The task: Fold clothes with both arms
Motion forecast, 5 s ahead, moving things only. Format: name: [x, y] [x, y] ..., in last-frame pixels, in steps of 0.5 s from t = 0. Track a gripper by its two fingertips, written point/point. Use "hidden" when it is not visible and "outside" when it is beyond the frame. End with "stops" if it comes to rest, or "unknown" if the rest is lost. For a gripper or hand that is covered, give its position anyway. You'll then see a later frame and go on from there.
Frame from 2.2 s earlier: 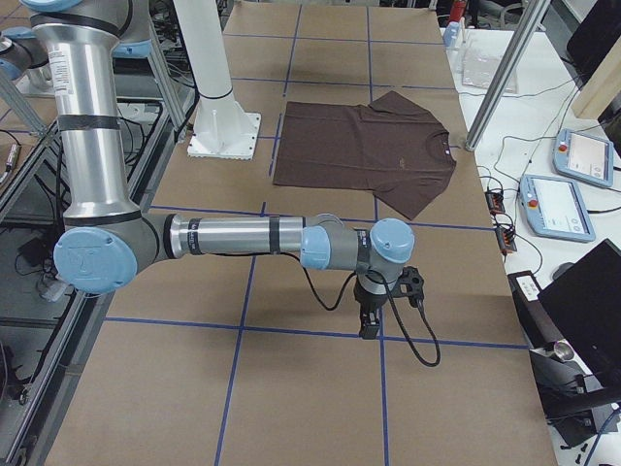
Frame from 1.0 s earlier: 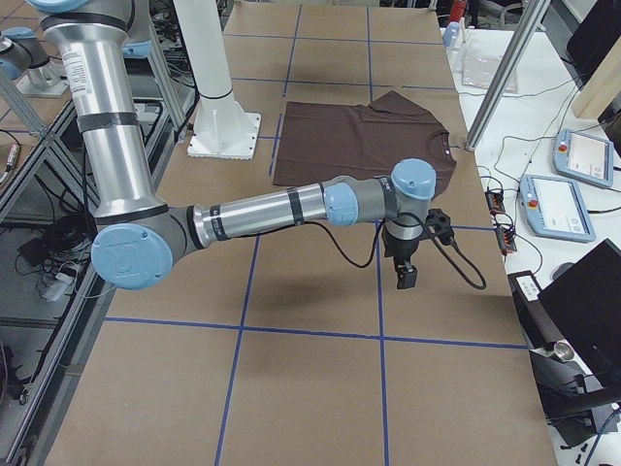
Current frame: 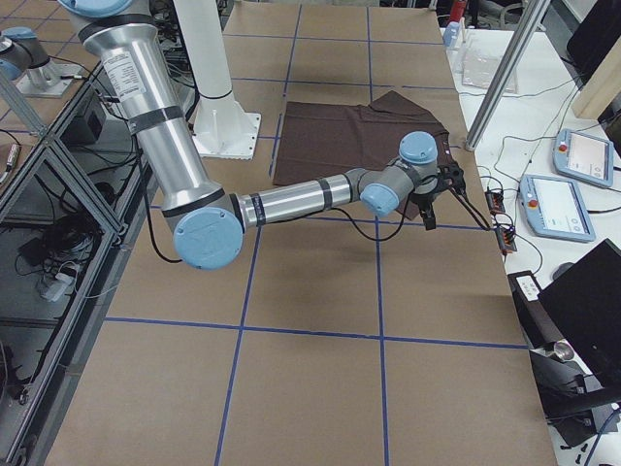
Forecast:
robot's right gripper: [421, 201]/[428, 226] [421, 190]/[424, 211] [413, 200]/[416, 216] [410, 204]/[412, 219] [413, 206]/[415, 220] [412, 206]/[414, 221] [412, 207]/[414, 221] [413, 210]/[413, 215] [417, 190]/[417, 190] [408, 165]/[408, 165] [404, 155]/[403, 163]

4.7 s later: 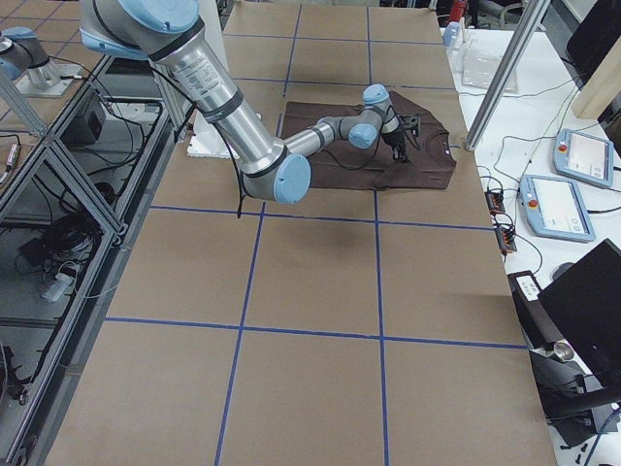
robot's left gripper: outside outside [390, 4]/[381, 14] [390, 43]/[386, 50] [389, 74]/[388, 79] [389, 87]/[389, 91] stops
robot's right gripper: [405, 161]/[405, 162] [405, 152]/[404, 164] [418, 156]/[421, 174] [425, 173]/[432, 194] [425, 178]/[432, 199] stops

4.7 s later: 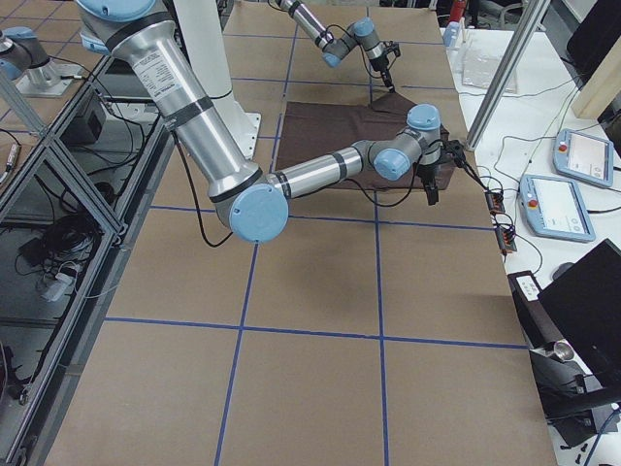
robot's left gripper: [392, 91]/[392, 93] [391, 91]/[392, 94] [392, 92]/[392, 93] [394, 94]/[394, 94] [399, 96]/[399, 96] [399, 104]/[399, 104] [401, 103]/[402, 107] [381, 88]/[380, 96] [337, 96]/[334, 103] [300, 100]/[298, 107] [289, 103]/[288, 109]
robot's right gripper: [424, 183]/[431, 203] [424, 183]/[431, 204] [424, 183]/[431, 204] [424, 183]/[431, 204] [424, 183]/[431, 204] [424, 182]/[431, 203] [424, 180]/[430, 201] [398, 160]/[400, 181] [335, 147]/[333, 168] [302, 152]/[298, 171] [300, 150]/[296, 171]

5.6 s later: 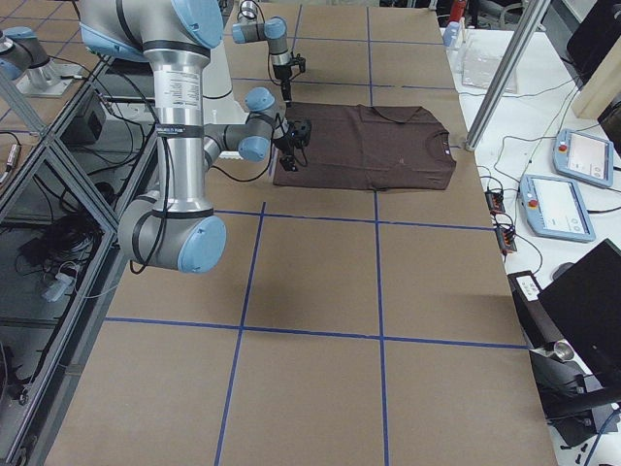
robot's right gripper: [300, 150]/[296, 170] [300, 150]/[296, 170] [300, 149]/[296, 170] [300, 149]/[296, 170] [300, 149]/[296, 170] [300, 153]/[296, 172] [299, 170]/[297, 177] [292, 171]/[290, 179] [283, 176]/[281, 183] [275, 178]/[274, 185] [272, 180]/[271, 187]

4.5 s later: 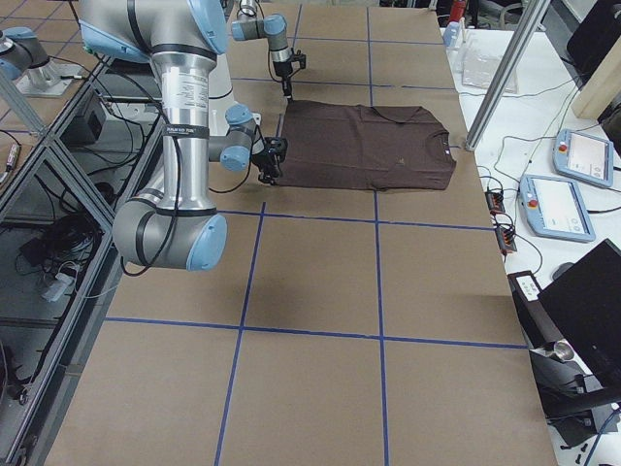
dark brown T-shirt: [364, 148] [364, 148] [363, 147] [352, 143] [342, 139] [342, 138] [350, 139] [357, 141] stops
robot's left gripper: [290, 103]/[290, 103] [291, 102]/[291, 103] [291, 102]/[291, 102] [291, 101]/[291, 101] [282, 79]/[282, 79] [274, 54]/[274, 54] [317, 52]/[317, 53] [352, 57]/[352, 57] [371, 78]/[371, 78] [384, 97]/[384, 97] [386, 98]/[386, 99]
robot's right gripper: [275, 178]/[273, 185] [272, 180]/[271, 187] [272, 182]/[271, 186] [273, 180]/[273, 180] [263, 150]/[263, 150] [260, 123]/[260, 123] [295, 121]/[295, 121] [345, 131]/[345, 131] [375, 151]/[375, 151] [384, 168]/[384, 168] [385, 173]/[385, 173]

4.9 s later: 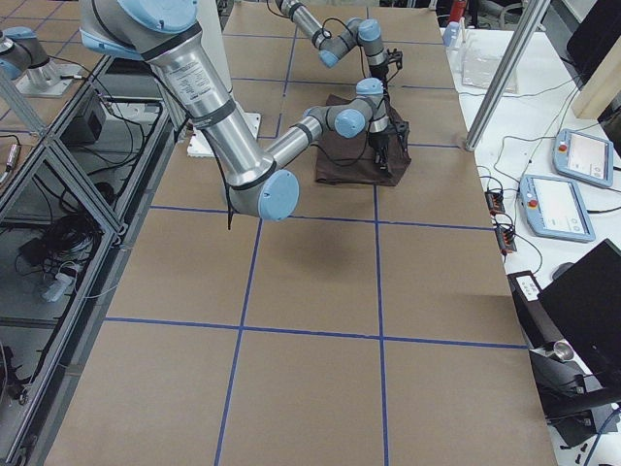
dark brown T-shirt: [360, 143] [360, 143] [360, 143] [360, 143] [360, 142] [365, 137] [377, 128] [385, 122] [389, 119] stops
robot's left gripper: [386, 99]/[386, 99] [374, 86]/[373, 93] [341, 88]/[337, 97] [330, 98]/[327, 104] [329, 101]/[329, 101] [349, 89]/[349, 89] [383, 84]/[382, 85] [412, 81]/[412, 81] [411, 71]/[409, 77] [402, 62]/[396, 73] [401, 62]/[396, 73]
robot's right gripper: [384, 173]/[384, 173] [387, 164]/[387, 174] [386, 159]/[385, 175] [386, 159]/[385, 175] [386, 159]/[385, 175] [386, 159]/[385, 174] [386, 158]/[385, 173] [386, 157]/[385, 173] [384, 147]/[381, 162] [379, 135]/[376, 145] [377, 139]/[375, 147]

